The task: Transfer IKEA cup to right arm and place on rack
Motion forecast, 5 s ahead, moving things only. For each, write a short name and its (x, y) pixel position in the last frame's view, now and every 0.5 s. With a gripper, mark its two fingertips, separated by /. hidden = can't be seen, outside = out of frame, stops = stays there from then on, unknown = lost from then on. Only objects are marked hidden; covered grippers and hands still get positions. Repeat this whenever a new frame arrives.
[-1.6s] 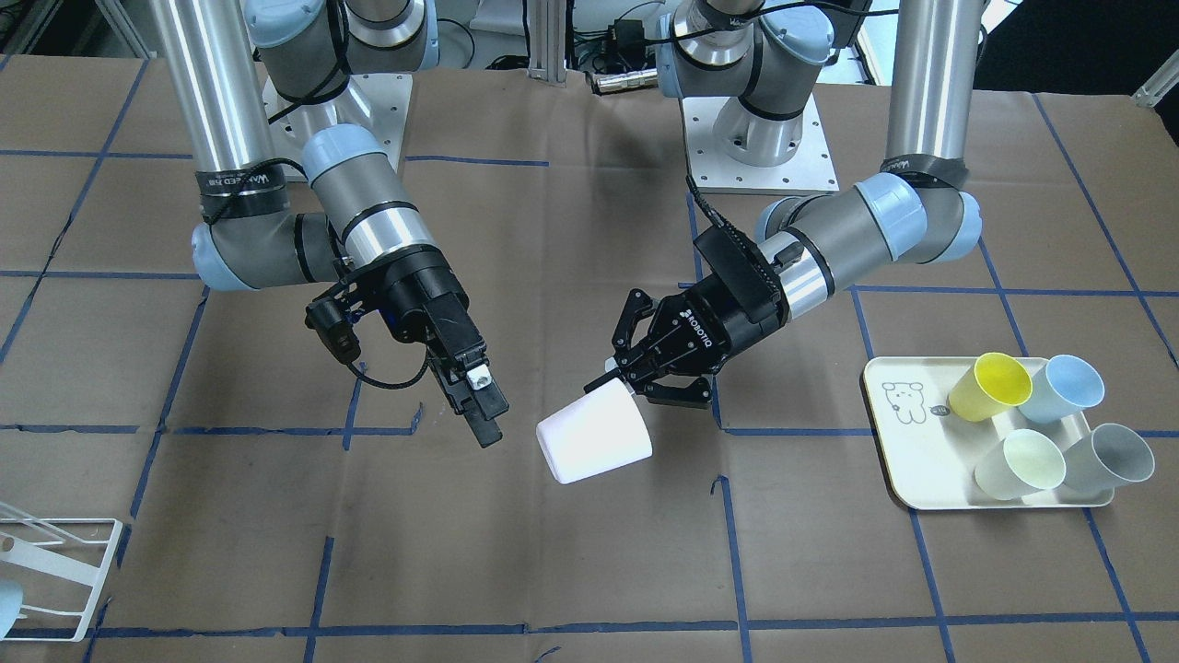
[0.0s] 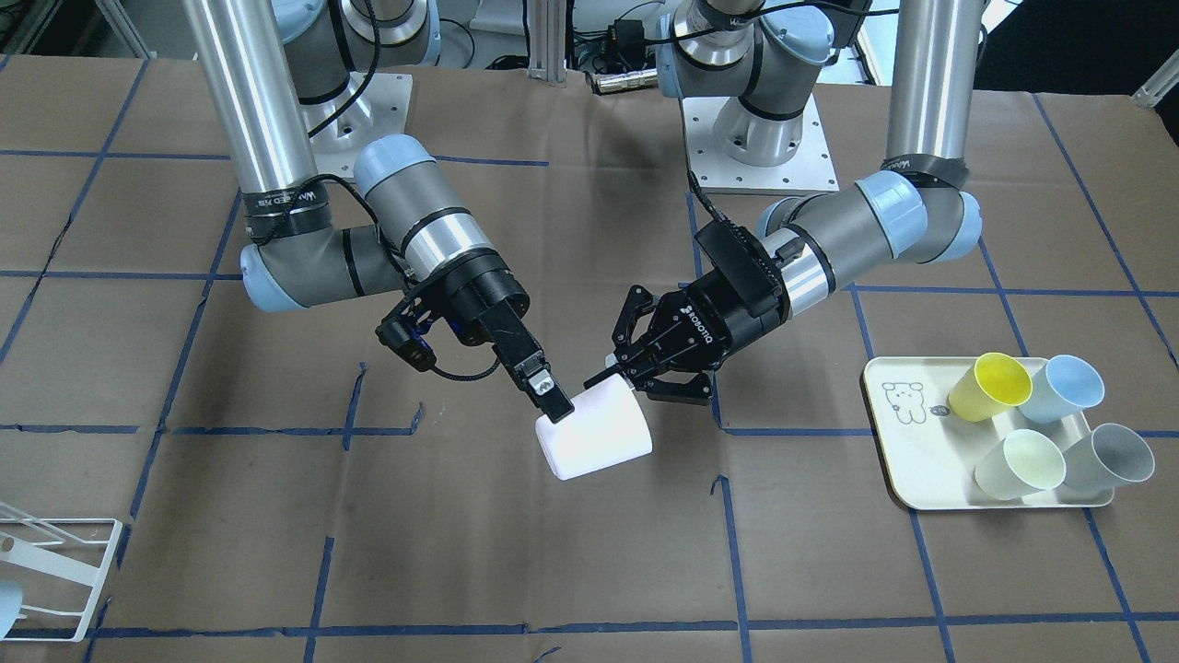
white plastic cup: (595, 431) (594, 431) (594, 431) (593, 431) (593, 431) (573, 439) (527, 456) (419, 492) (289, 527) (144, 560) hidden
robot's left gripper: (588, 396)/(586, 393) (588, 396)/(586, 393) (587, 396)/(586, 393) (587, 395)/(585, 393) (587, 394)/(585, 391) (609, 409)/(583, 368) (677, 433)/(622, 361) (785, 435)/(716, 366) (872, 462)/(791, 407) (933, 455)/(850, 426) (913, 424)/(827, 415)
robot's right gripper: (564, 420)/(571, 434) (576, 434)/(582, 447) (586, 437)/(590, 449) (591, 445)/(594, 456) (595, 452)/(597, 460) (594, 452)/(595, 460) (534, 476)/(534, 489) (433, 507)/(419, 532) (322, 528)/(280, 564) (193, 571)/(119, 601) (12, 599)/outside

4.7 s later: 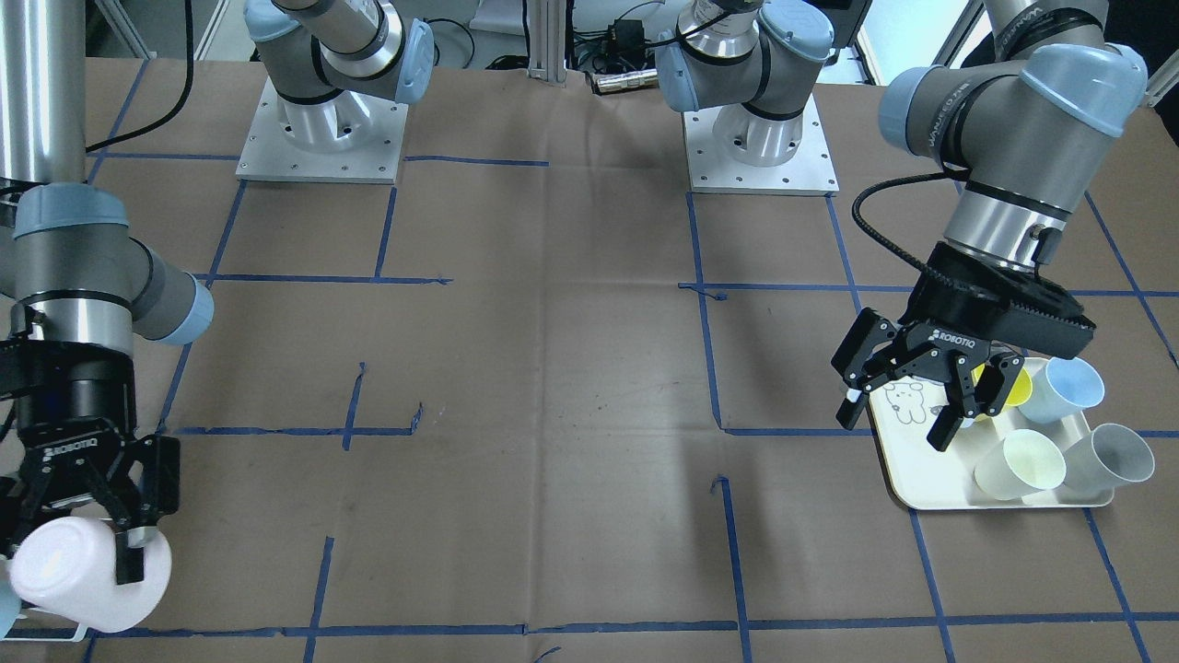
robot's left gripper: (931, 449)/(848, 428) (905, 397)/(819, 393) (893, 330)/(809, 335) (866, 280)/(783, 288) (852, 273)/(771, 279) (860, 268)/(778, 272) stops
robot's right gripper: (132, 586)/(50, 610) outside outside outside outside outside outside outside outside outside outside

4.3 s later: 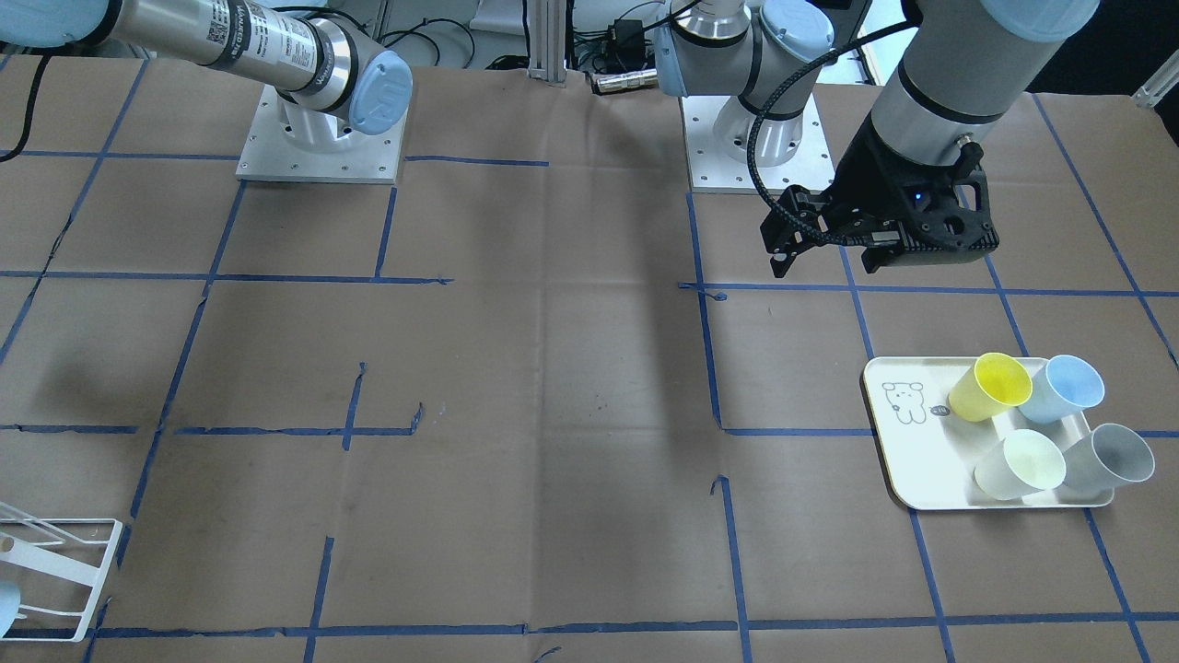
robot's right gripper: outside outside outside outside (112, 397)/(21, 394) (233, 258)/(144, 260) (334, 166)/(241, 171) (360, 165)/(271, 170) (352, 168)/(264, 167) (361, 169)/(271, 168) (362, 170)/(273, 168)

